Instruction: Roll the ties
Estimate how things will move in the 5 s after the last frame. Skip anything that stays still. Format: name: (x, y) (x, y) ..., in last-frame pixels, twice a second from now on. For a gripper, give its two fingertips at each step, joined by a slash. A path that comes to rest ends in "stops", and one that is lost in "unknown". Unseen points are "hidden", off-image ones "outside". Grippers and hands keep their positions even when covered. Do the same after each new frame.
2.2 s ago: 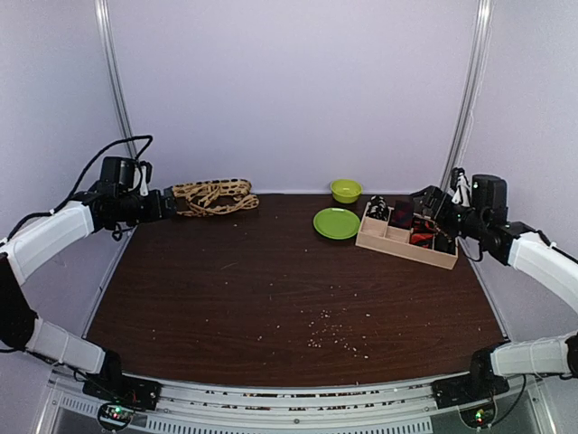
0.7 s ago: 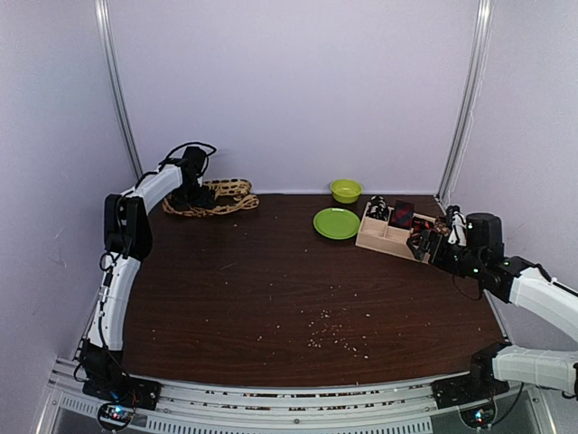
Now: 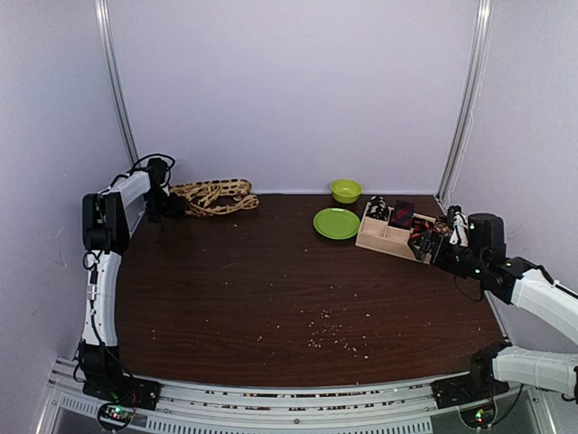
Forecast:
yellow patterned tie: (213, 196) (213, 196) (214, 197) (218, 197) (250, 189) (269, 240) (259, 291) (246, 303) (246, 303) (243, 295) (234, 286)
robot's left gripper: (163, 222)/(185, 216) (156, 217)/(178, 204) (176, 207)/(186, 194) (193, 197)/(194, 197) (263, 112)/(264, 112) (247, 65)/(247, 65) (224, 228)/(225, 228) (225, 244)/(250, 259) (278, 317)/(289, 339) (303, 332)/(303, 332) (192, 224)/(192, 224)
robot's right gripper: (409, 241)/(434, 252) (410, 240)/(435, 252) (413, 239)/(439, 251) (409, 239)/(433, 252) (399, 238)/(421, 251) (386, 244)/(406, 255) (370, 263)/(390, 269) (356, 276)/(376, 281) (352, 275)/(371, 281) (353, 276)/(372, 281) (334, 274)/(350, 277)

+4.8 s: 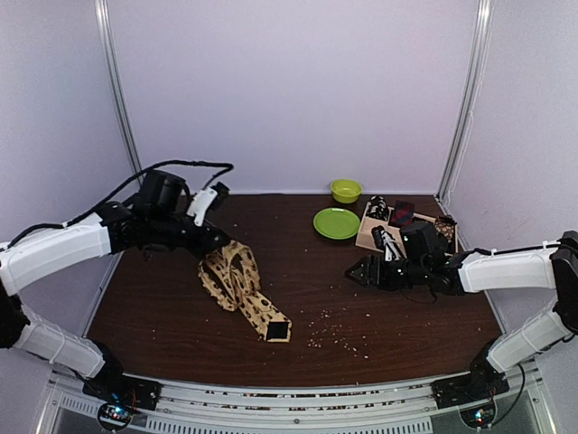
yellow patterned tie: (240, 288) (226, 281) (228, 283) (247, 291) (288, 299) (315, 306) (315, 306) (315, 306) (315, 306) (318, 307) (322, 308)
robot's left gripper: (230, 241)/(230, 241) (162, 224)/(162, 224) (161, 215)/(163, 215) (158, 211)/(181, 207) (196, 243)/(220, 249) (187, 289)/(212, 291) (191, 298)/(218, 299) (203, 309)/(229, 309) (232, 319)/(258, 323) (246, 333)/(270, 338) (211, 305)/(213, 305)
robot's right gripper: (345, 274)/(361, 278) (267, 289)/(283, 288) (226, 304)/(240, 302) (272, 321)/(285, 319) (358, 313)/(368, 317) (339, 292)/(351, 294) (334, 305)/(345, 306) (339, 305)/(349, 307) (339, 301)/(348, 302) (343, 304)/(349, 304) (356, 310)/(358, 311)

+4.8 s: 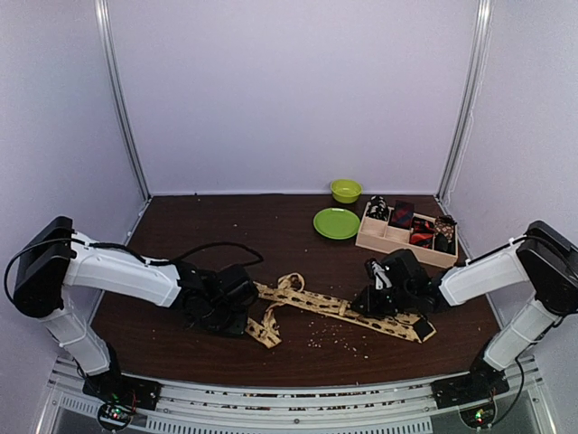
yellow patterned tie: (321, 307) (324, 309) (325, 309) (324, 301) (315, 292) (313, 293) (317, 298) (322, 303) (324, 306) stops
robot's left gripper: (232, 325)/(241, 326) (196, 287)/(216, 287) (217, 305)/(236, 306) (211, 240)/(211, 241) (211, 188)/(211, 189) (198, 195)/(198, 195) (240, 193)/(239, 199) (205, 198)/(222, 223) (178, 262)/(201, 266) (199, 271)/(206, 270) (171, 217)/(174, 218)
robot's right gripper: (353, 308)/(356, 309) (357, 311)/(359, 311) (358, 312)/(358, 312) (358, 312)/(359, 312) (360, 313)/(360, 313) (361, 314)/(362, 314) (367, 317)/(368, 317) (369, 318)/(369, 318) (370, 318)/(370, 318) (371, 319)/(371, 319) (375, 320)/(375, 320)

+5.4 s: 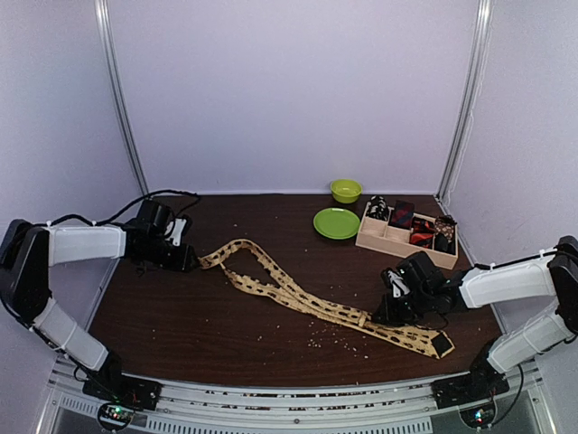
yellow patterned tie: (326, 307) (323, 304) (315, 289) (315, 300) (316, 307) (315, 307) (319, 304) (323, 301) stops
robot's left gripper: (187, 262)/(199, 264) (207, 264)/(214, 264) (187, 211)/(188, 211) (173, 254)/(173, 254) (166, 267)/(180, 274) (171, 236)/(196, 245) (173, 213)/(199, 216) (215, 264)/(227, 275) (243, 285)/(250, 295) (247, 290)/(247, 290) (245, 274)/(251, 284)
robot's right gripper: (375, 320)/(375, 320) (376, 320)/(377, 320) (378, 320)/(378, 320) (380, 319)/(381, 319) (385, 304)/(391, 303) (372, 333)/(379, 332) (392, 319)/(401, 321) (392, 297)/(402, 300) (386, 296)/(396, 299) stops

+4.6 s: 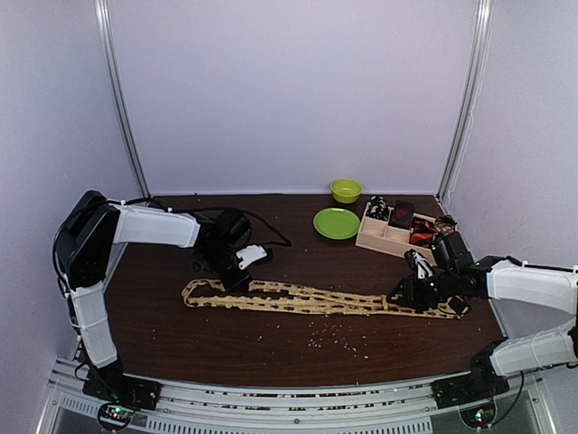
robot's left gripper: (246, 289)/(246, 289) (247, 278)/(253, 291) (255, 290)/(255, 291) (252, 283)/(252, 284) (246, 306)/(248, 310) (242, 280)/(255, 306) (250, 231)/(275, 254) (253, 233)/(277, 256) (252, 234)/(277, 256) (252, 235)/(277, 257) (239, 237)/(267, 257)
robot's right gripper: (387, 299)/(395, 302) (386, 300)/(394, 303) (387, 302)/(395, 304) (387, 302)/(395, 304) (387, 302)/(395, 305) (385, 302)/(397, 306) (402, 294)/(419, 301) (391, 278)/(409, 282) (401, 290)/(419, 293) (406, 298)/(424, 301) (387, 290)/(406, 294)

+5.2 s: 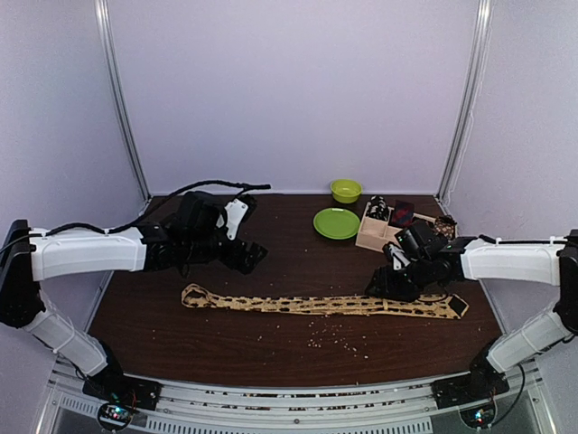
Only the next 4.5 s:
yellow patterned tie: (327, 305) (341, 307) (355, 310) (369, 312) (377, 312) (377, 312) (381, 310) (391, 307) stops
robot's left gripper: (237, 234)/(266, 253) (237, 233)/(266, 252) (238, 237)/(267, 256) (237, 245)/(264, 265) (238, 251)/(264, 272) (242, 252)/(266, 273) (242, 253)/(266, 273) (234, 245)/(261, 264) (250, 245)/(269, 270) (282, 298)/(290, 329)
robot's right gripper: (366, 292)/(385, 296) (355, 298)/(373, 303) (389, 301)/(407, 304) (407, 306)/(427, 308) (422, 303)/(445, 306) (424, 298)/(453, 318) (437, 291)/(461, 314) (440, 268)/(463, 292) (392, 194)/(419, 204) (380, 215)/(397, 226)

